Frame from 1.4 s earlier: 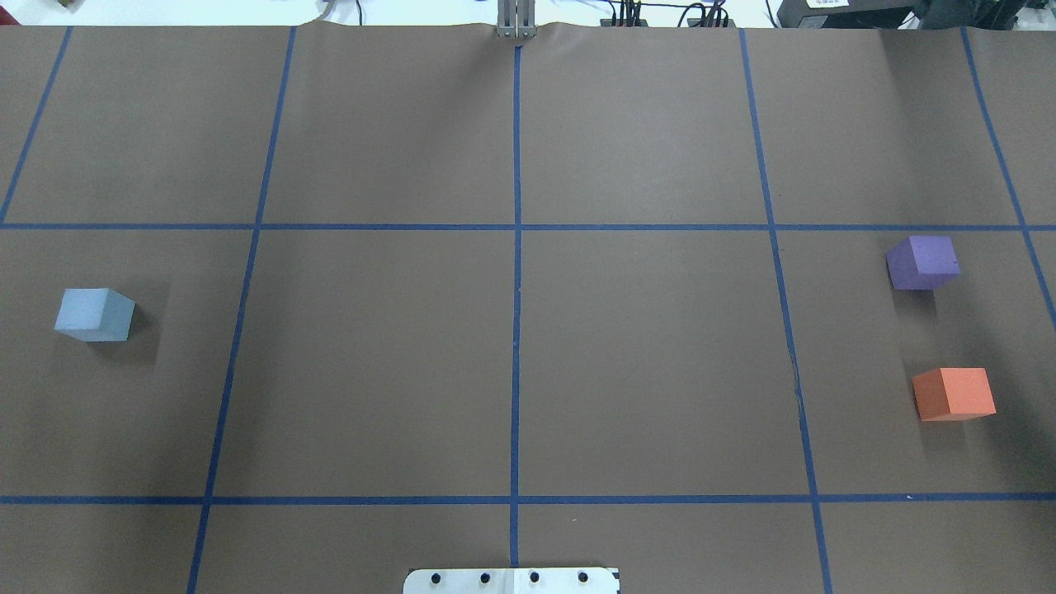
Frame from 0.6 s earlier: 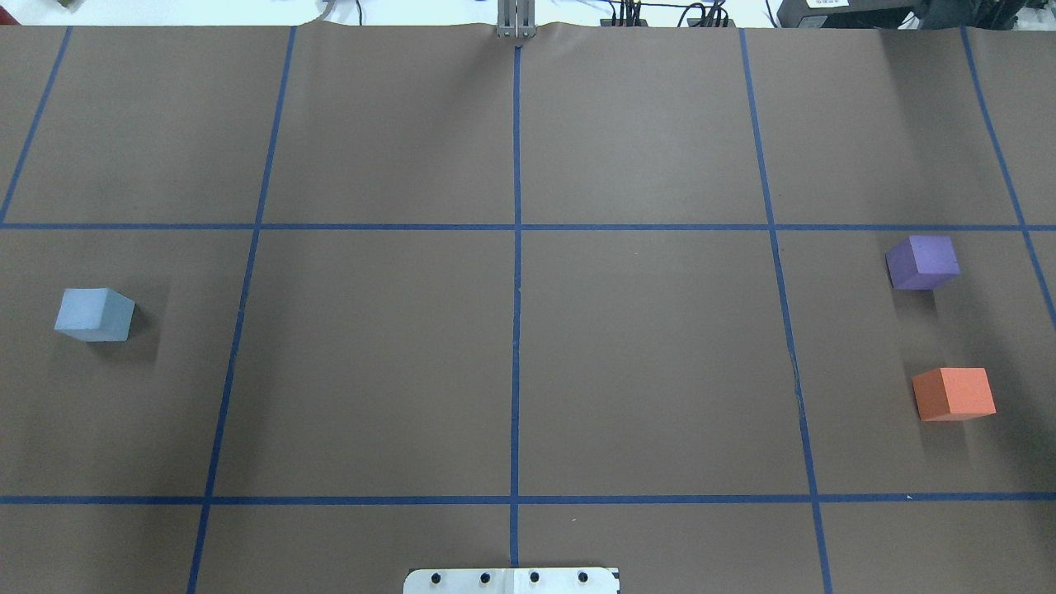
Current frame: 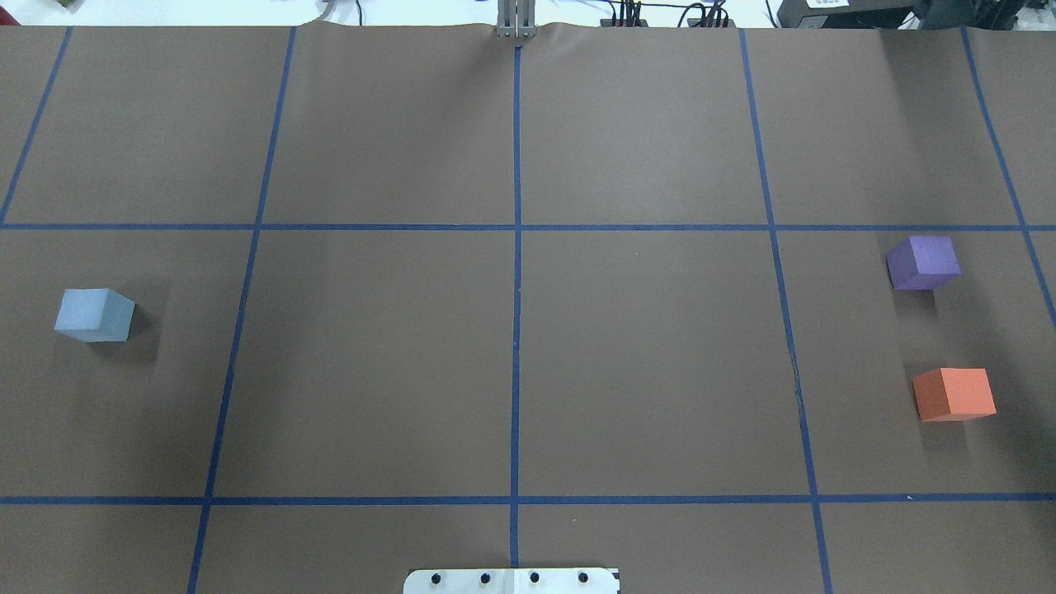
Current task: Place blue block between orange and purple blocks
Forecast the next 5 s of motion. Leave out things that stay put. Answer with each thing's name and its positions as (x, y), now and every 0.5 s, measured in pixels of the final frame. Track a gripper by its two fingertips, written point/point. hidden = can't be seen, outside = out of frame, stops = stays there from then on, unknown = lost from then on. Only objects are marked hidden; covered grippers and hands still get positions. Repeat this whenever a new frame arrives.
light blue block: (94, 315) (94, 315) (94, 315) (95, 315) (100, 314) (104, 314) (217, 293) (445, 301) (574, 305) (611, 307) (619, 310)
robot's left gripper: outside (3, 292)/(63, 299) (47, 303)/(105, 309) (61, 300)/(118, 307) (69, 311)/(126, 315) (85, 318)/(124, 319) (199, 291)/(240, 288) (432, 305)/(473, 299) (568, 303)/(607, 300) (597, 312)/(636, 310) (591, 289)/(654, 286)
robot's right gripper: outside outside outside outside outside outside outside outside (1040, 244)/outside (1017, 247)/outside (959, 238)/(1010, 235)

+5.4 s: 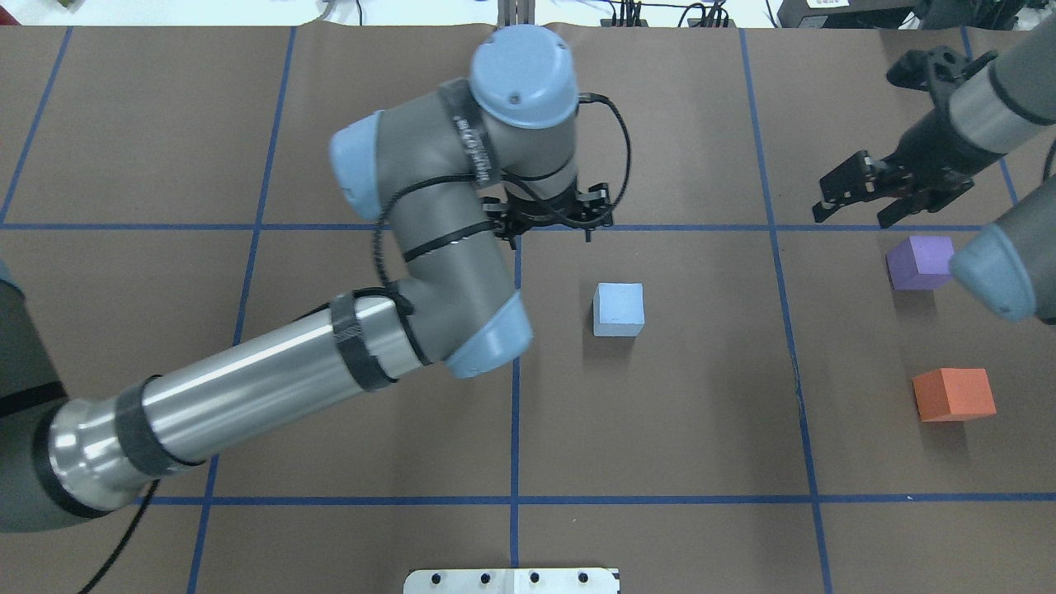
light blue block: (619, 310) (619, 310) (619, 310) (619, 310) (643, 303) (669, 295) (777, 282) (905, 283) (938, 296) (944, 304) (942, 309)
robot's left gripper: (515, 245)/(581, 239) (350, 258)/(417, 258) (330, 266)/(398, 266) stops
robot's right gripper: (821, 218)/(881, 223) (647, 278)/(711, 286) (605, 297)/(667, 303) (593, 299)/(652, 303) (591, 303)/(647, 307) (605, 301)/(644, 304) (744, 265)/(785, 272) (880, 272)/(923, 275) (912, 291)/(955, 293) (916, 297)/(958, 299) (916, 302)/(956, 304)

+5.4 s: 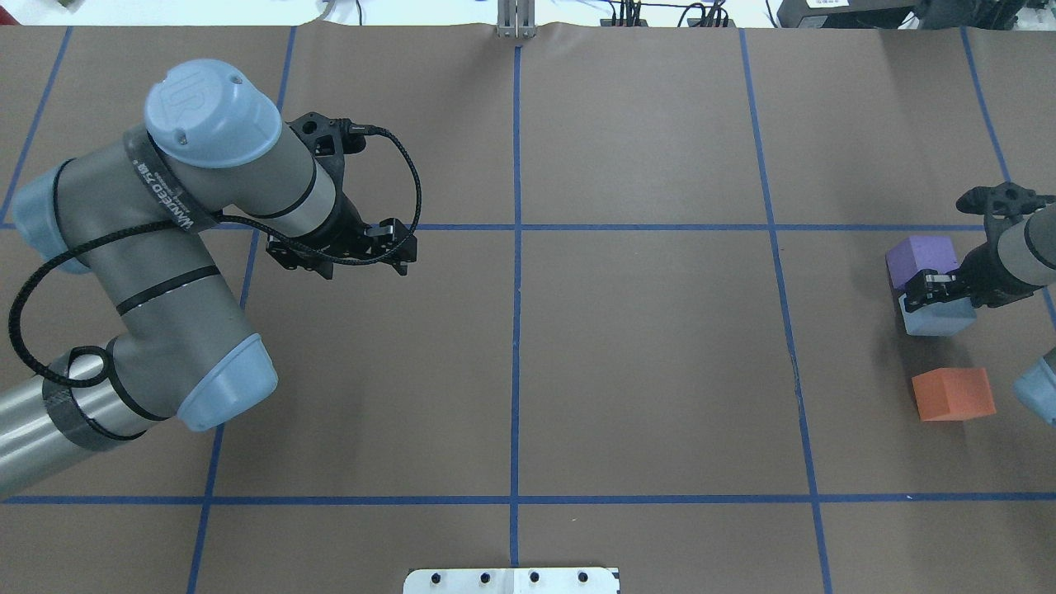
robot's left gripper: (334, 272)/(402, 269) (334, 272)/(402, 269) (334, 272)/(402, 269) (337, 272)/(405, 268) (325, 262)/(393, 259) (201, 252)/(270, 259) outside/(19, 236) outside outside outside outside
robot's right gripper: (911, 305)/(950, 307) (907, 315)/(945, 316) (901, 318)/(952, 319) (911, 316)/(971, 316) (988, 291)/(1047, 298) outside outside outside outside outside outside

